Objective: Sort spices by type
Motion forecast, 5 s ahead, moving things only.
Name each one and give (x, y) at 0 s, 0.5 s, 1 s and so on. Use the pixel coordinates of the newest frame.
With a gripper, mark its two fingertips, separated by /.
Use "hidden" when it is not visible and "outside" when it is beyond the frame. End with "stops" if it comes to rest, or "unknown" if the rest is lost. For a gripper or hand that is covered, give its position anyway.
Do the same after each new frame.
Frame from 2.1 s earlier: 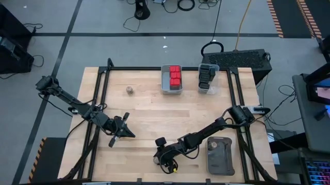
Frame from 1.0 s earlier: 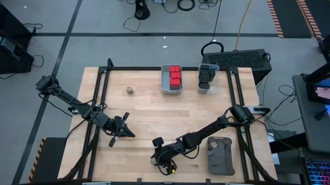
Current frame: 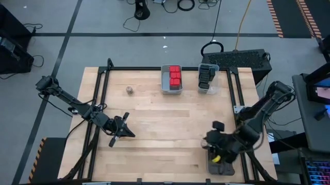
small spice jar with clear lid: (204, 143) (213, 149) (214, 153) (212, 154) (212, 154) (213, 155) (213, 156) (213, 156) (213, 156) hidden hidden
robot's right gripper: (201, 146)/(202, 139) (213, 152)/(214, 146) (213, 156)/(214, 150) (210, 156)/(212, 151) (210, 157)/(212, 151) (211, 159)/(214, 151) (211, 158)/(214, 149) (216, 161)/(218, 154) (216, 164)/(217, 162) (216, 160)/(216, 160) (215, 162)/(215, 162)

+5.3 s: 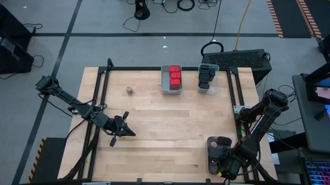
robot's left gripper: (136, 136)/(136, 136) (134, 140)/(134, 140) (131, 144)/(131, 144) (124, 144)/(124, 144) (117, 131)/(117, 131) (111, 129)/(111, 129) (111, 129)/(111, 129) (113, 130)/(113, 130) (117, 129)/(117, 129) (122, 126)/(122, 126) (129, 126)/(129, 126)
robot's right gripper: (214, 159)/(214, 159) (195, 145)/(195, 145) (175, 140)/(175, 140) (157, 138)/(157, 138) (155, 133)/(155, 133) stops

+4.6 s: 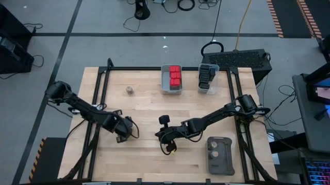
robot's left gripper: (124, 127)/(124, 127) (130, 125)/(130, 125) (137, 124)/(137, 125) (143, 124)/(143, 125) (143, 123)/(143, 124) (137, 116)/(138, 116) (136, 115)/(136, 115) stops
robot's right gripper: (155, 134)/(155, 134) (155, 134)/(155, 134) (155, 134)/(155, 134) (155, 134)/(155, 134) (154, 131)/(154, 131) (151, 127)/(151, 122) (147, 126)/(148, 117) stops

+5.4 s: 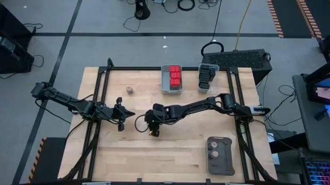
small spice jar with clear lid: hidden (159, 124) hidden hidden (214, 153) (221, 146) (220, 146) (219, 145) (219, 145) (221, 145) (222, 145)
robot's right gripper: (148, 124)/(149, 119) (155, 124)/(156, 118) (175, 133)/(175, 126) (199, 143)/(201, 137) (216, 148)/(220, 143) (222, 145)/(227, 142) (220, 145)/(224, 141) (219, 144)/(223, 141) (218, 145)/(223, 141) (220, 146)/(227, 141) (220, 146)/(228, 140)

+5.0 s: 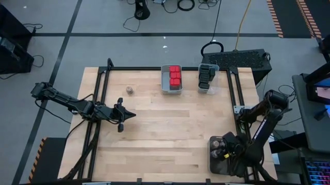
robot's left gripper: (136, 115)/(136, 115) (136, 115)/(136, 115) (136, 115)/(136, 115) (136, 115)/(136, 115) (133, 109)/(133, 109) (128, 104)/(128, 104) (126, 105)/(126, 106) stops
robot's right gripper: (220, 146)/(228, 140) (215, 142)/(221, 136) (196, 137)/(201, 130) (174, 126)/(176, 117) (154, 104)/(158, 97) (133, 91)/(137, 86) (128, 93)/(132, 87) (128, 90)/(131, 83) stops

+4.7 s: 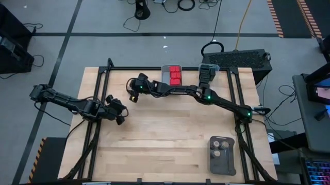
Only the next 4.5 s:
robot's right gripper: (127, 89)/(130, 83) (128, 92)/(130, 86) (128, 92)/(130, 85) (127, 91)/(129, 85) (128, 86)/(128, 86) (129, 86)/(129, 86) (130, 88)/(130, 88) (130, 91)/(130, 91) (136, 95)/(136, 95) (143, 100)/(143, 100)

